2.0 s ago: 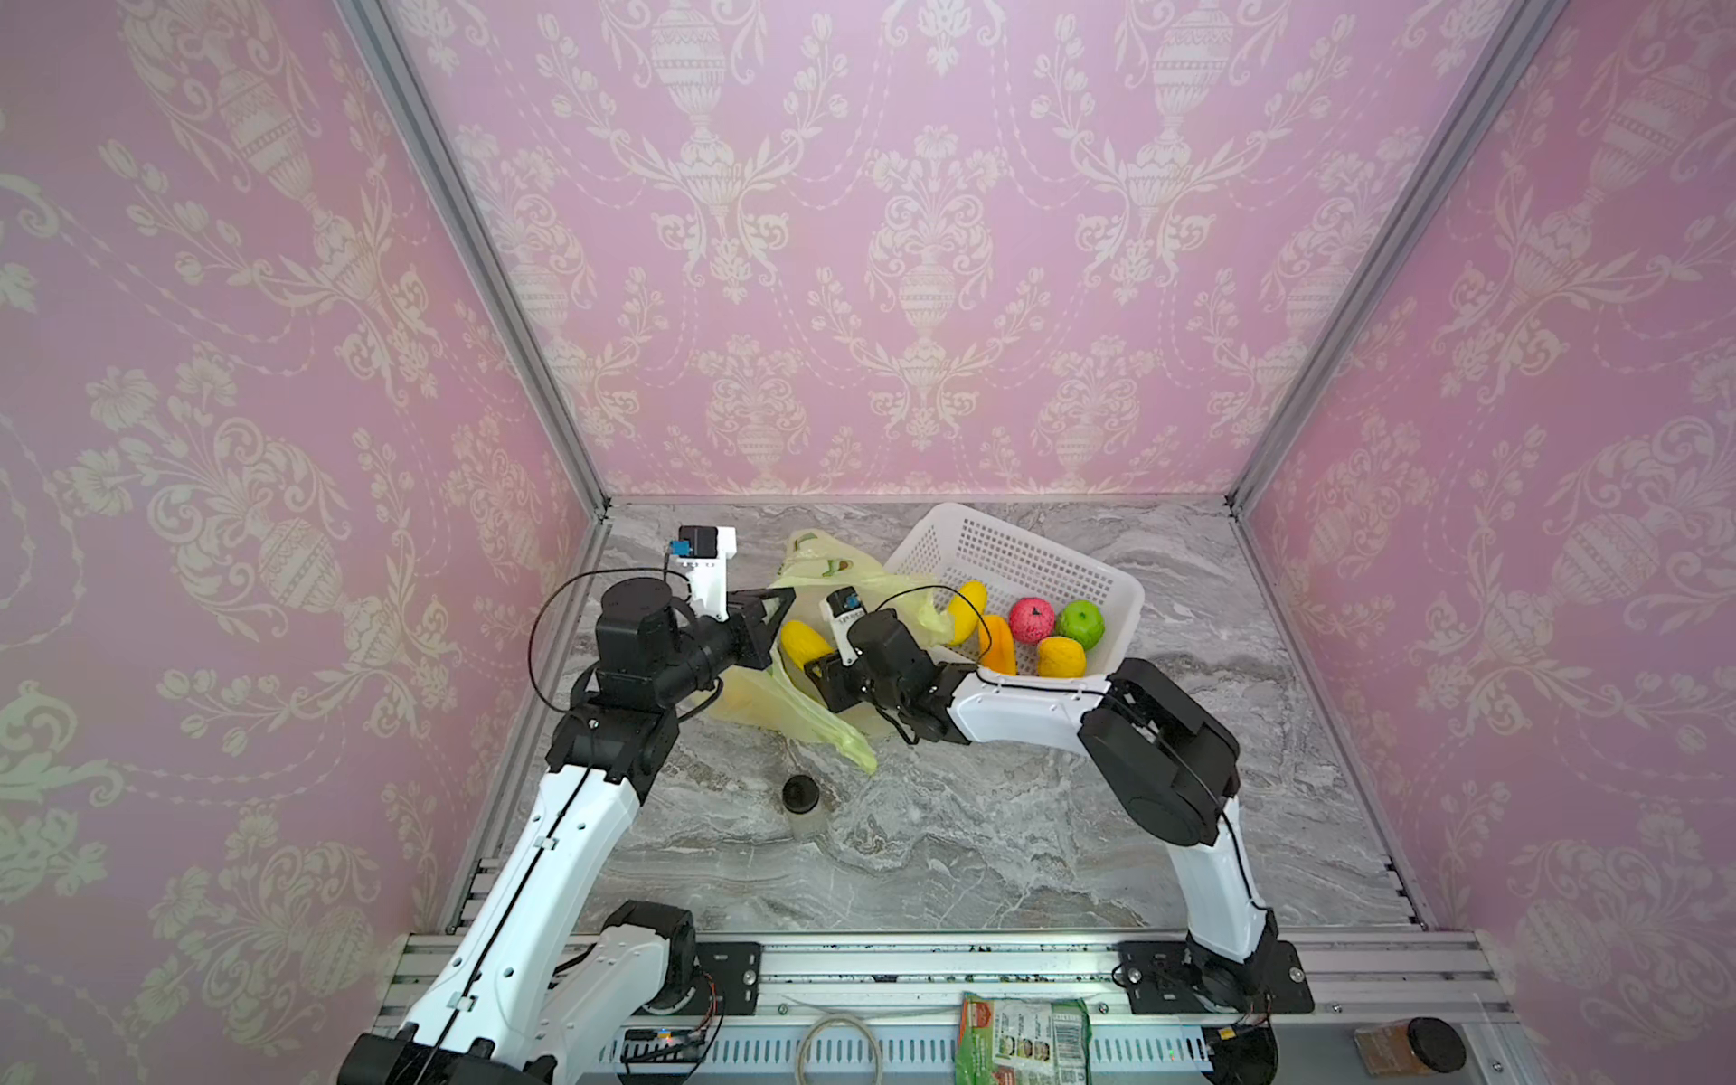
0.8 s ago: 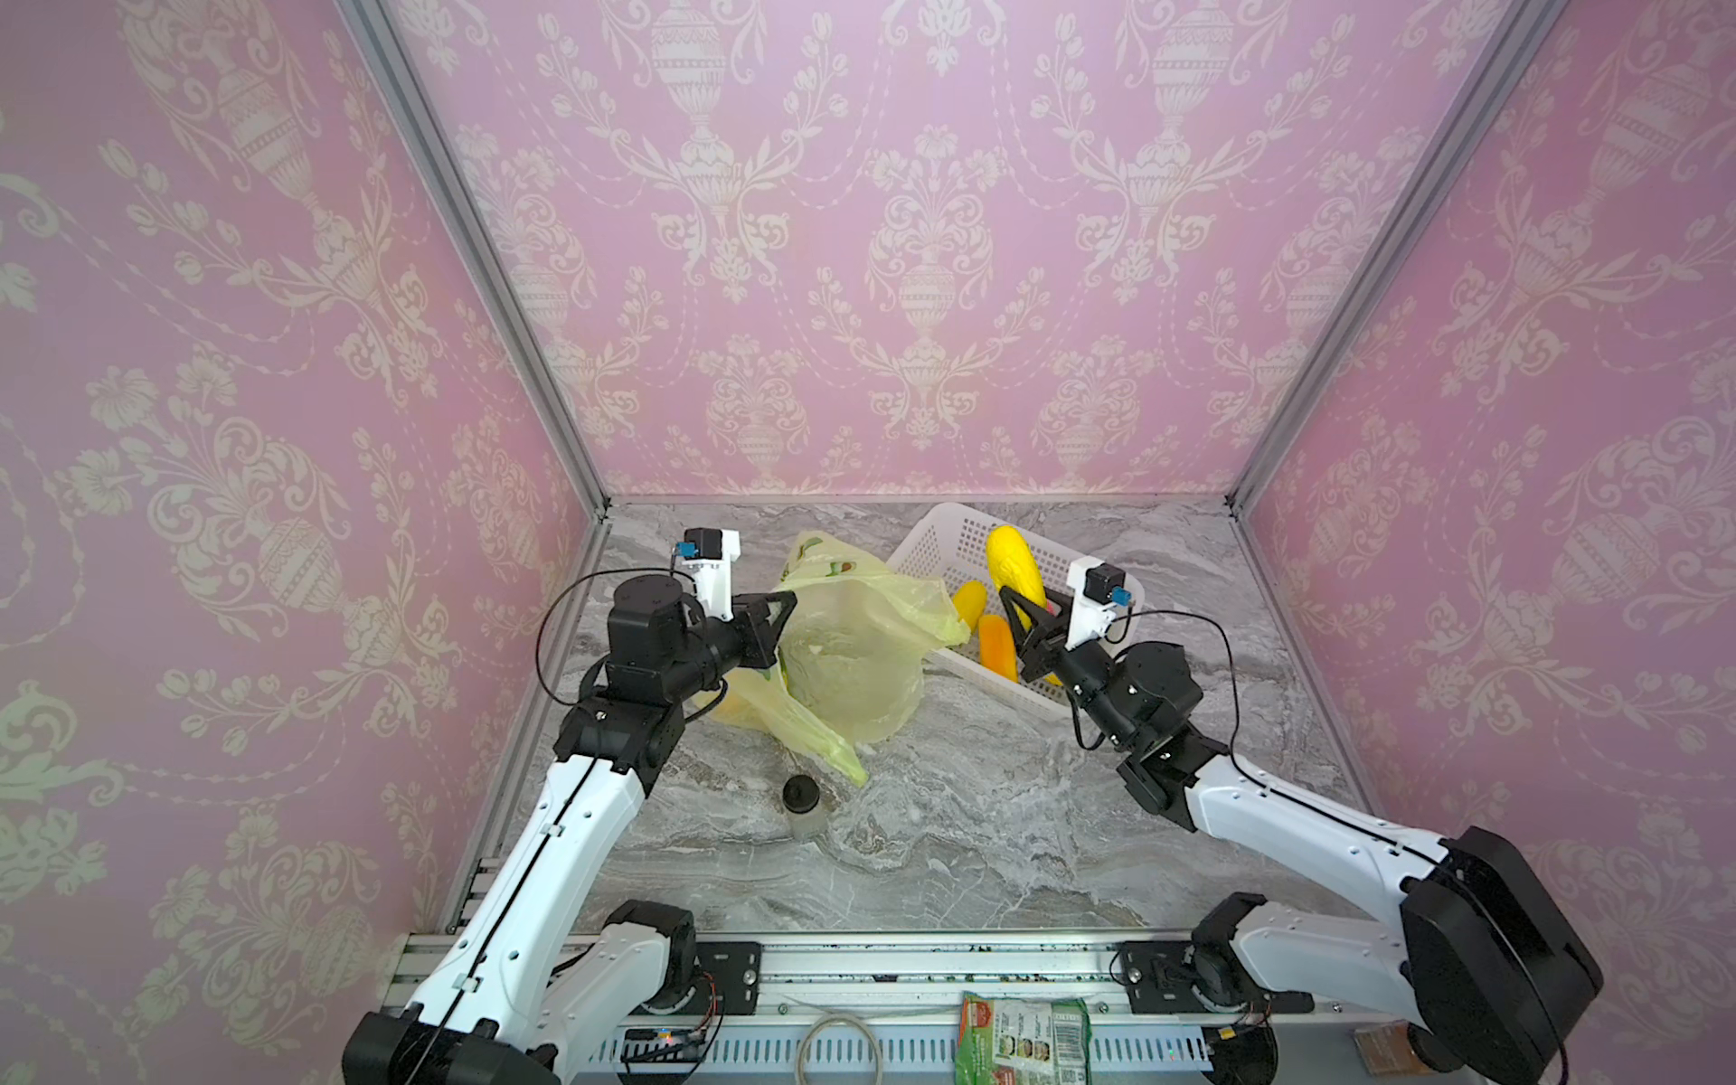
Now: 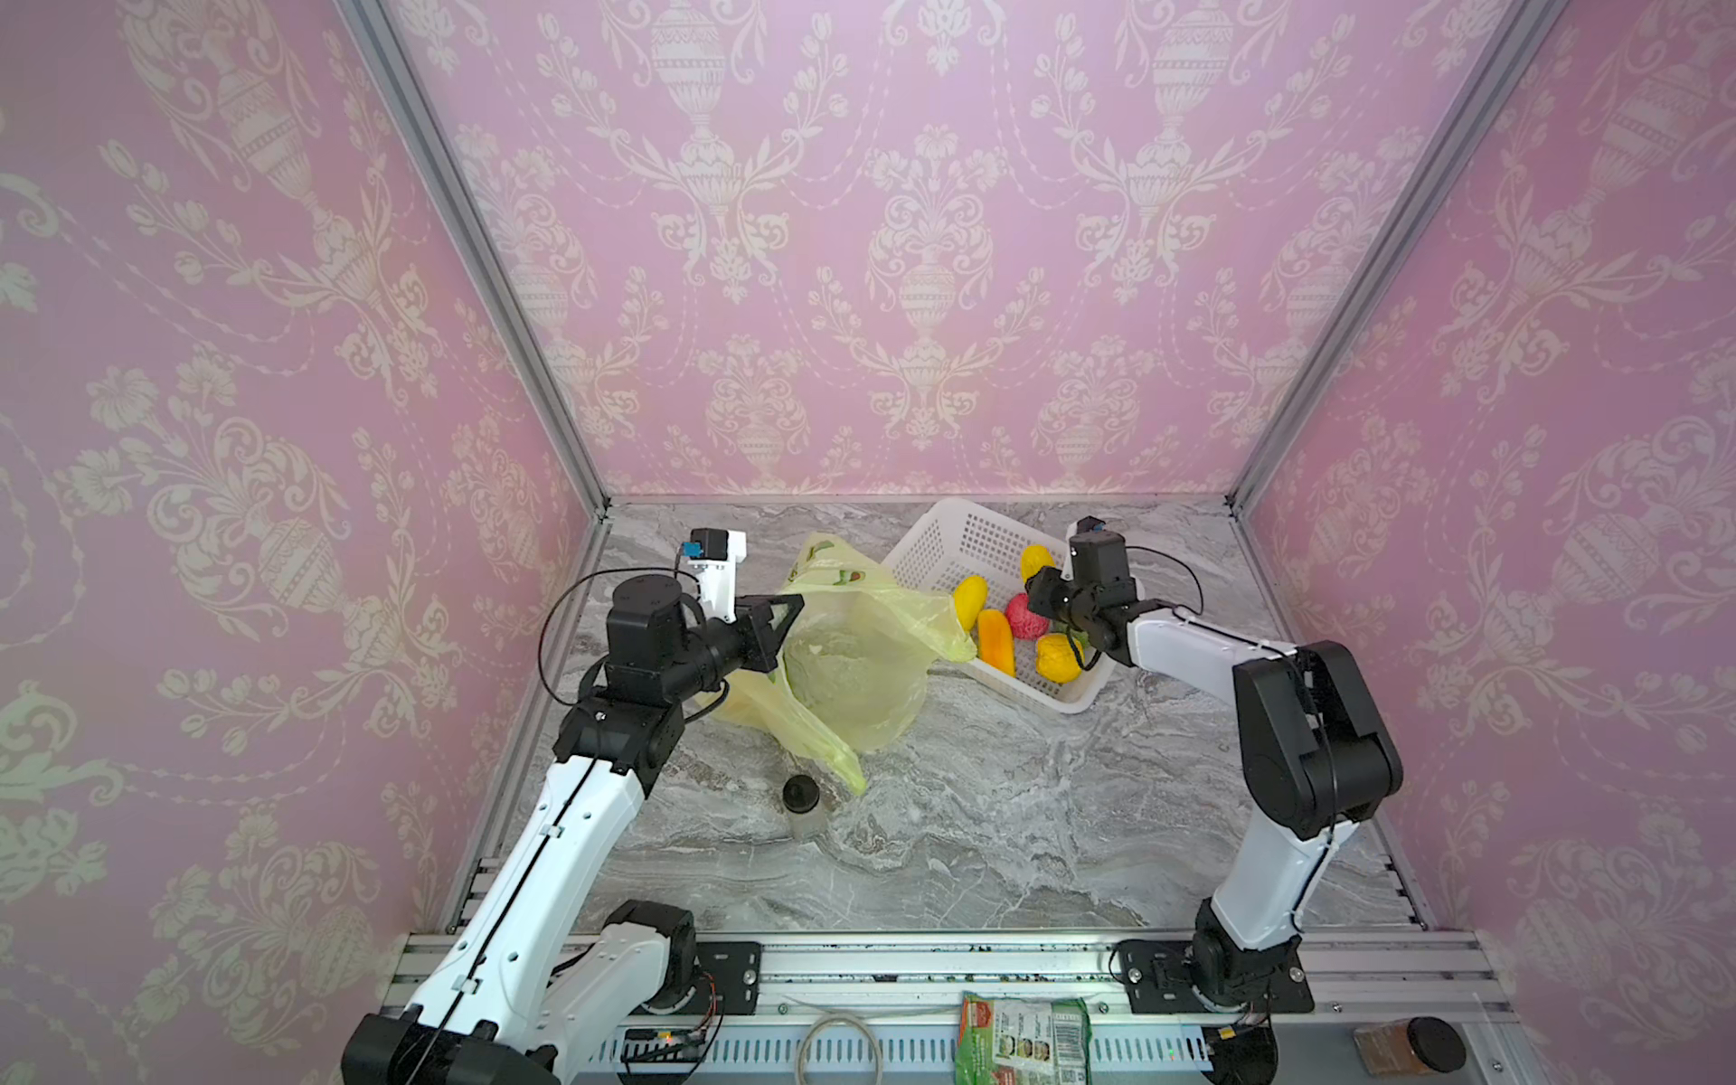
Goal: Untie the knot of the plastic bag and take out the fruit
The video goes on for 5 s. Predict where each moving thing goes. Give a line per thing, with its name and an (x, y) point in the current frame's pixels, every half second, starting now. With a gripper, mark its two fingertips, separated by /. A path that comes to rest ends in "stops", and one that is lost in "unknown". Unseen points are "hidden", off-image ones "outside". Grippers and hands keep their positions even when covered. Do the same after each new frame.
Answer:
green and orange papaya: hidden hidden hidden hidden hidden hidden hidden (825, 643) (907, 633) (1011, 602) (1024, 608)
robot's right gripper: (1029, 583)/(1047, 589) (1023, 585)/(1076, 595) (888, 679)/(922, 655) (787, 683)/(819, 666) (752, 676)/(795, 661) (757, 686)/(800, 675) (774, 687)/(798, 681) (805, 660)/(827, 652) (888, 659)/(910, 649) (1020, 615)/(1042, 616) (1039, 620)/(1060, 626)

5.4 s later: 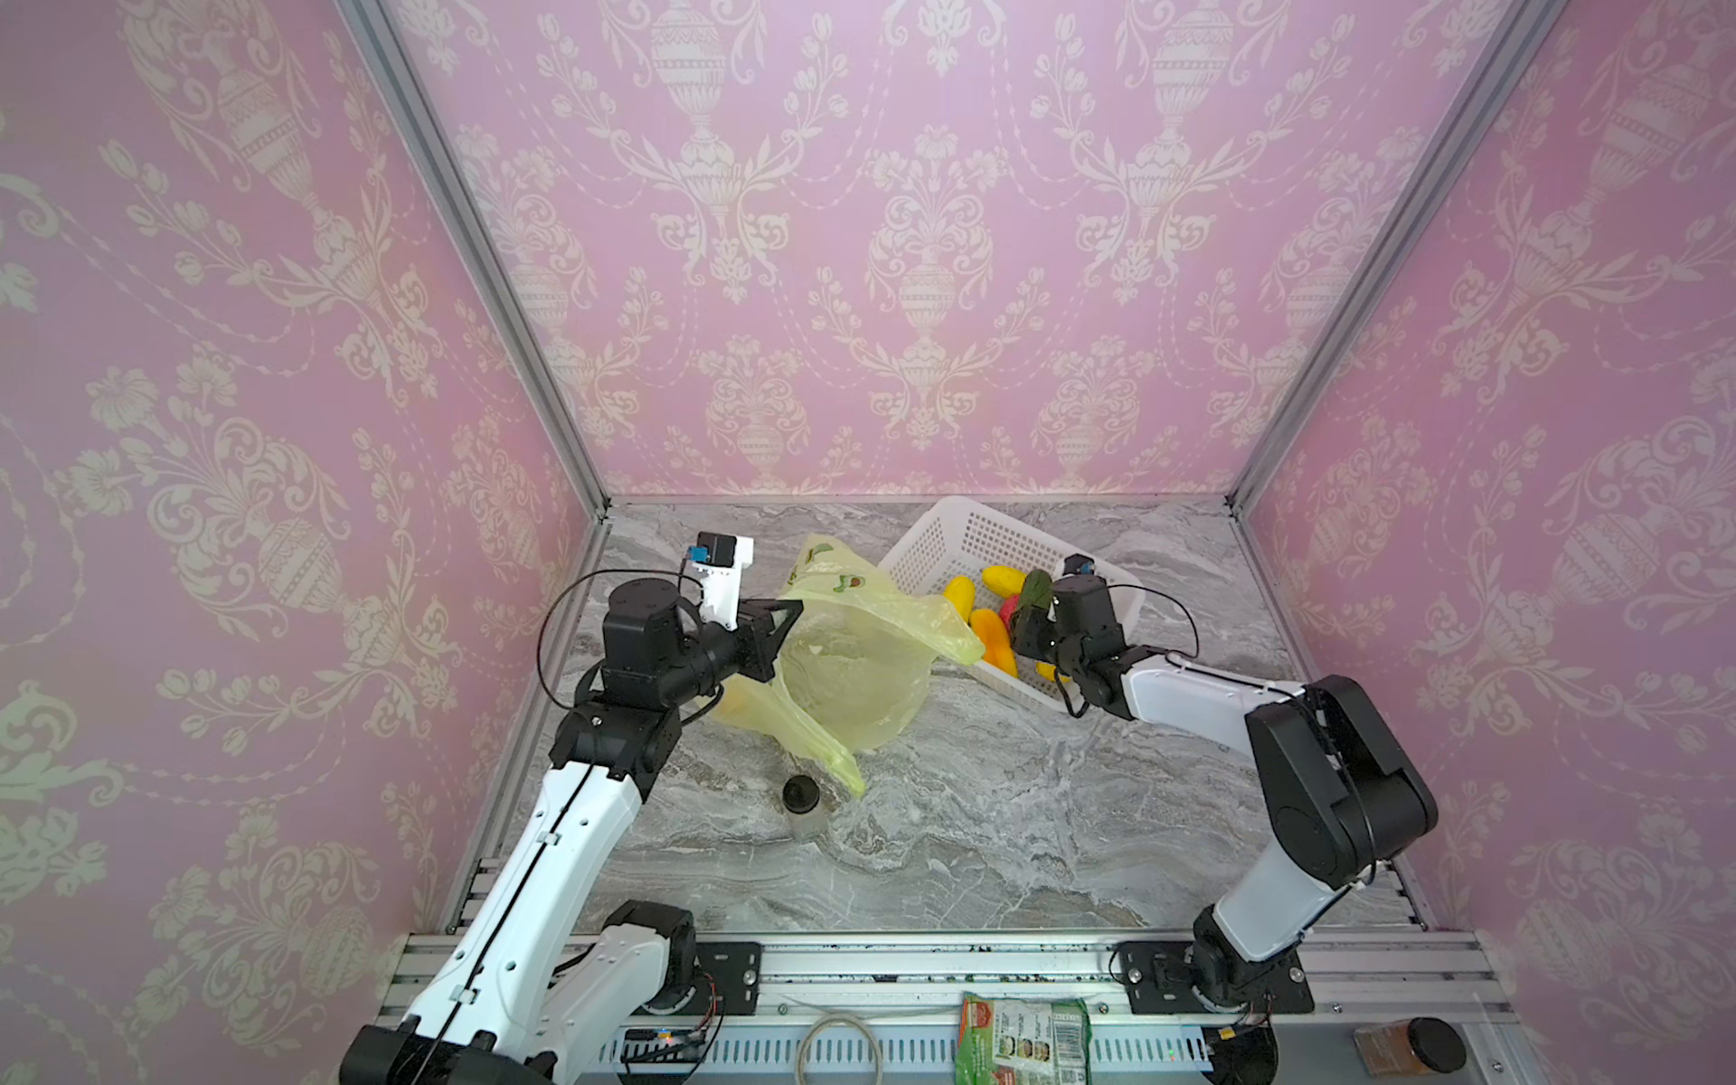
green and orange papaya: (1033, 613) (1028, 652) stops
robot's right gripper: (1012, 617)/(1040, 625) (1016, 618)/(1059, 630) (1024, 629)/(1073, 628) (934, 713)/(967, 675) (821, 732)/(835, 709) (809, 708)/(821, 694) (779, 699)/(800, 681) (736, 694)/(769, 675) (724, 685)/(759, 675) (729, 670)/(760, 664) (728, 690)/(760, 679)

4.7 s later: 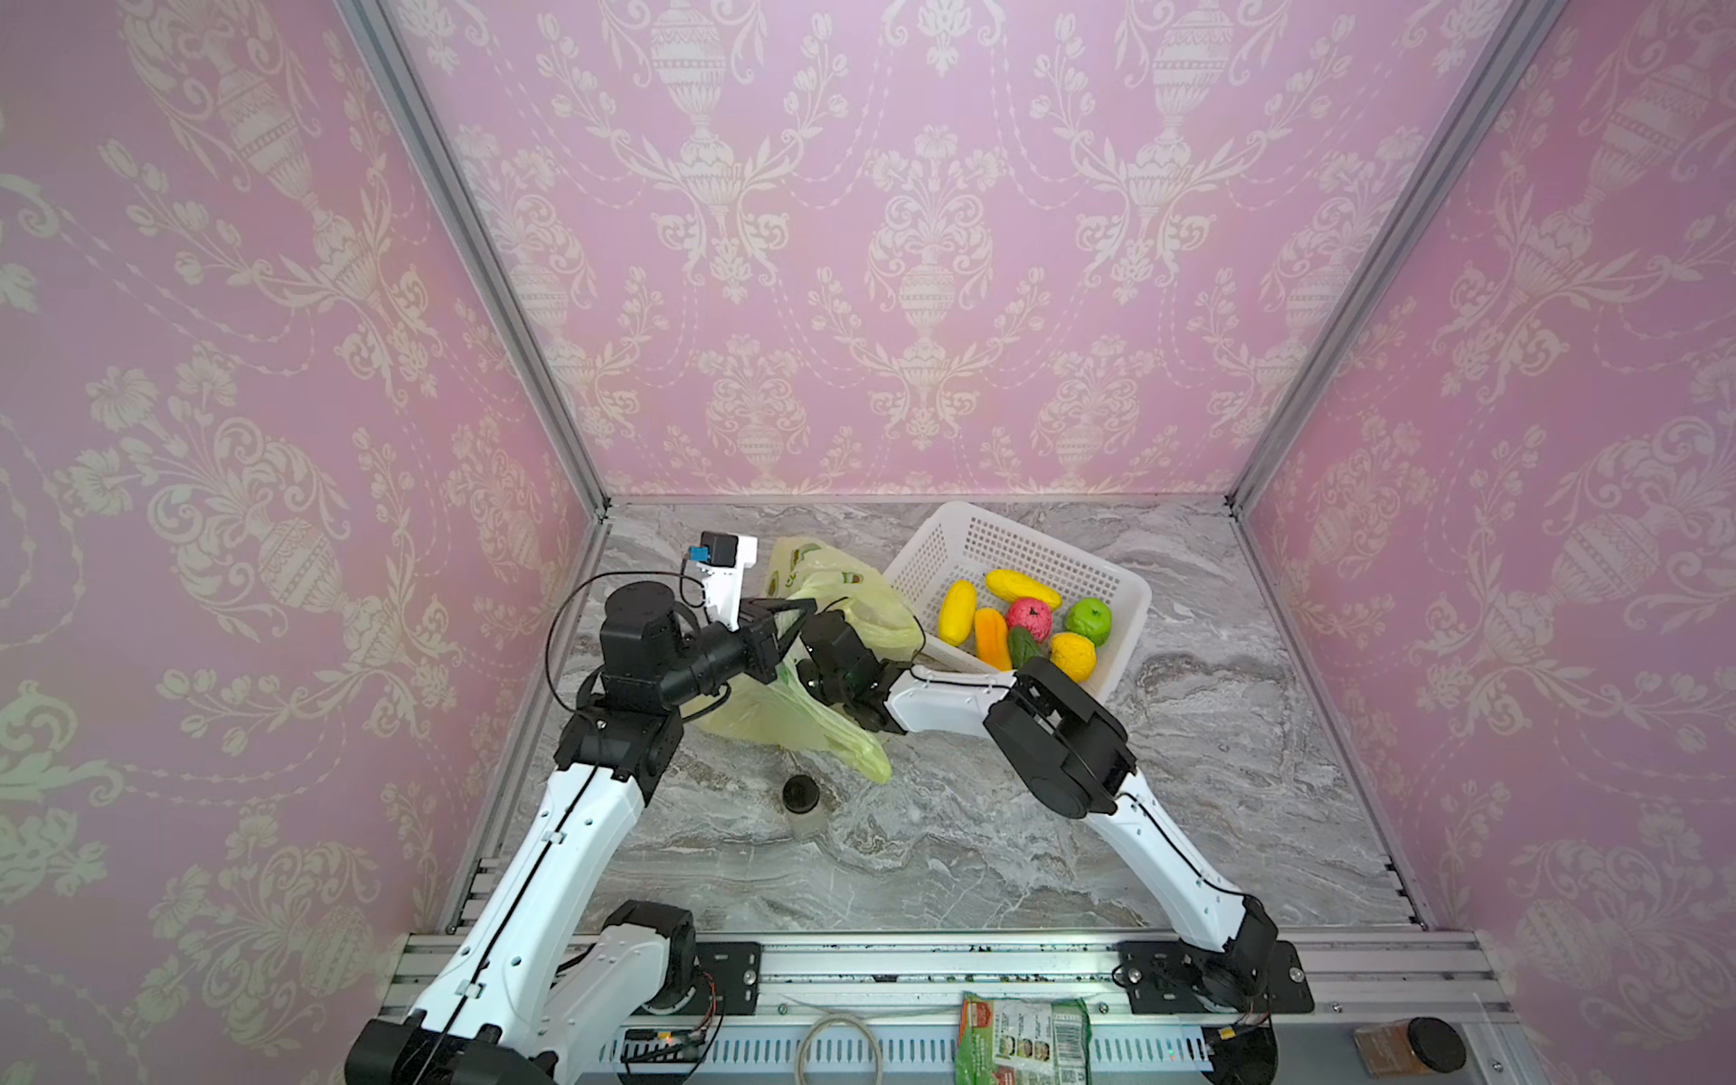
yellow-green plastic bag: (803, 656) (803, 656) (806, 654) (795, 639) (762, 594) (767, 555) (778, 538) stops
yellow-orange peach: hidden hidden (800, 681) (876, 683) (1023, 630) (1010, 603) (996, 590) stops
robot's left gripper: (813, 604)/(814, 604) (808, 608)/(809, 608) (779, 612)/(780, 612) (766, 610)/(767, 610) (714, 517)/(715, 517) (728, 467)/(730, 466) (751, 467)/(752, 467) (761, 507)/(762, 507) (721, 497)/(786, 495) (676, 488)/(753, 490) (650, 501)/(732, 507)
robot's right gripper: (728, 684)/(764, 675) (736, 690)/(762, 680) (773, 689)/(800, 678) (835, 693)/(860, 677) (1003, 620)/(1032, 619) (992, 607)/(1020, 610) (968, 591)/(1004, 596) (987, 596)/(1040, 604) (1115, 593)/(1184, 618) (1186, 645)/(1263, 671) (1146, 656)/(1214, 675)

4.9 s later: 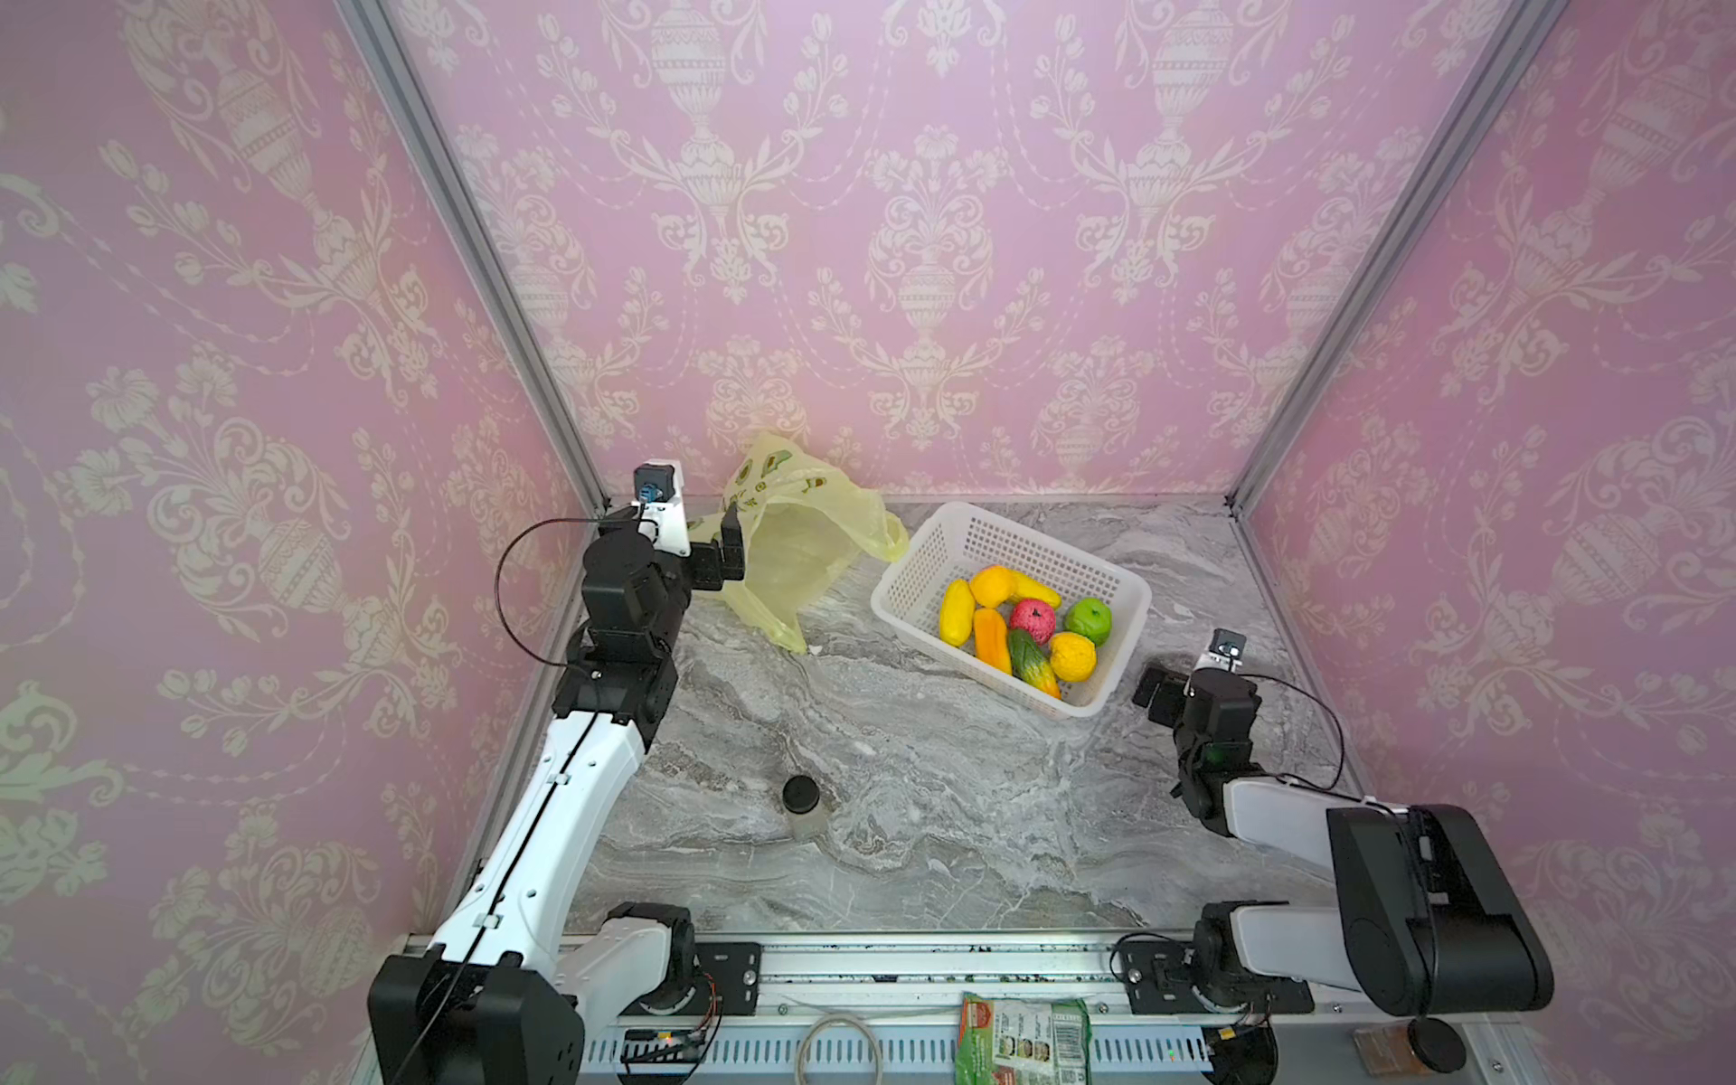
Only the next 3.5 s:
yellow-orange peach: (990, 586) (974, 584) (959, 580) stops
robot's left gripper: (649, 501)/(732, 507) (649, 517)/(726, 513) (668, 621)/(740, 617) (679, 656)/(747, 656) (661, 663)/(730, 656) (655, 652)/(723, 643) stops
robot's right gripper: (1154, 661)/(1222, 682) (1116, 646)/(1181, 652) stops

